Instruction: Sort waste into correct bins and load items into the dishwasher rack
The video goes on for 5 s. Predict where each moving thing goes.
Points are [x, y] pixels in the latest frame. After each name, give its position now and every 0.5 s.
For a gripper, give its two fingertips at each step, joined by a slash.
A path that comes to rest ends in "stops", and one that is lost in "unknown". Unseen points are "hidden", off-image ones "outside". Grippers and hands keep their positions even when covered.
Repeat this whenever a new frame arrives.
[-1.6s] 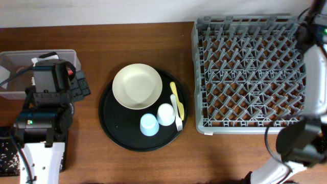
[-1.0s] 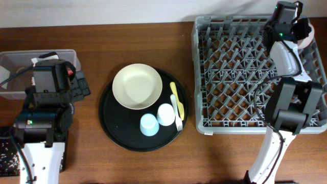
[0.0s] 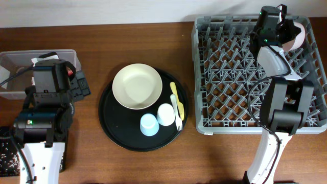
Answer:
small pink bowl: [295, 37] [284, 42] [277, 44] [277, 44] [277, 44] [277, 44] [277, 44] [277, 44] [277, 44] [277, 44] hidden
cream plate: [137, 86] [137, 86] [137, 86] [137, 86] [137, 86] [137, 86] [137, 87] [135, 89] [193, 69] [300, 31] [302, 34]
robot's right gripper: [299, 31]/[299, 31] [277, 41]/[294, 31] [193, 39]/[213, 32] [150, 77]/[165, 70] [154, 83]/[165, 79] [156, 85]/[163, 82] [155, 80]/[160, 79] [157, 79]/[157, 79] [163, 50]/[163, 50] outside [303, 36]/[303, 36]

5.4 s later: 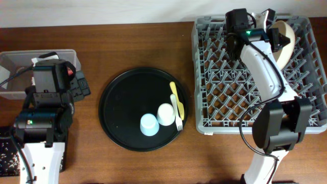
cream plate: [283, 45] [269, 44] [241, 54] [230, 58] stops
white cup: [166, 114] [166, 114] [166, 114] [166, 114] [166, 114] [166, 114] [167, 114] [168, 114] [174, 107] [190, 89] [217, 85]
robot's right gripper: [287, 42]/[287, 42] [278, 42]/[278, 42] [215, 59]/[226, 55] [192, 65]/[208, 60] [157, 99]/[176, 92] [158, 111]/[181, 105] [158, 113]/[178, 107] [162, 112]/[175, 108] [159, 108]/[171, 105] [164, 84]/[178, 81] [222, 69]/[236, 71]

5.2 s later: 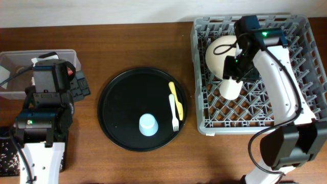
white cup: [231, 87] [231, 96] [230, 100] [228, 101] stops
light blue cup: [148, 125] [148, 125] [148, 125] [148, 125] [148, 125] [148, 125] [155, 120] [172, 108] [189, 96] [239, 91] [281, 94]
robot's right gripper: [227, 78]/[241, 80] [229, 86]/[243, 88] [226, 86]/[239, 88] [222, 93]/[245, 95] [181, 93]/[205, 86] [135, 123]/[156, 111] [139, 128]/[157, 118] [144, 128]/[156, 121] [151, 114]/[164, 108] [269, 78]/[284, 86] [276, 89]/[290, 96]

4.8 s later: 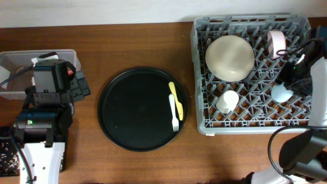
light blue cup: [283, 91] [278, 98] [278, 96] [274, 97] [272, 99] stops
robot's right gripper: [279, 84]/[292, 92] [274, 91]/[287, 98] [273, 90]/[286, 97] [271, 90]/[284, 97] [268, 92]/[281, 98] [265, 87]/[289, 98] [177, 94]/[199, 90] [167, 117]/[181, 115] [161, 118]/[181, 113] [166, 117]/[177, 115] [169, 118]/[179, 117]

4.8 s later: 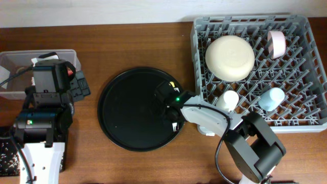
white plastic fork: [174, 112] [174, 112] [174, 112] [174, 112] hidden [268, 80] [269, 84] [263, 83] [257, 82] [254, 82] [254, 82]
robot's right gripper: [168, 117]/[178, 115] [172, 117]/[178, 116] [174, 116]/[177, 116] [172, 107]/[172, 107] [254, 76]/[254, 76] [258, 75]/[259, 75] [267, 75]/[267, 75] [260, 73]/[268, 72] [231, 51]/[240, 48] [168, 99]/[173, 95] [176, 106]/[182, 100]

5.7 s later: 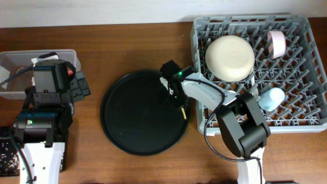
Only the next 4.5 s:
yellow plastic knife: [180, 100] [177, 78] [245, 56] [266, 61] [264, 69] [260, 72] [256, 77] stops
round black tray: [145, 112] [149, 119] stops
robot's right gripper: [180, 104]/[180, 104] [172, 92]/[172, 91] [262, 60]/[263, 60] [262, 68]/[262, 68] [264, 72]/[264, 72] [260, 72]/[264, 71] [246, 52]/[270, 51] [245, 52]/[269, 51] [274, 62]/[315, 53] [271, 180]/[321, 160]

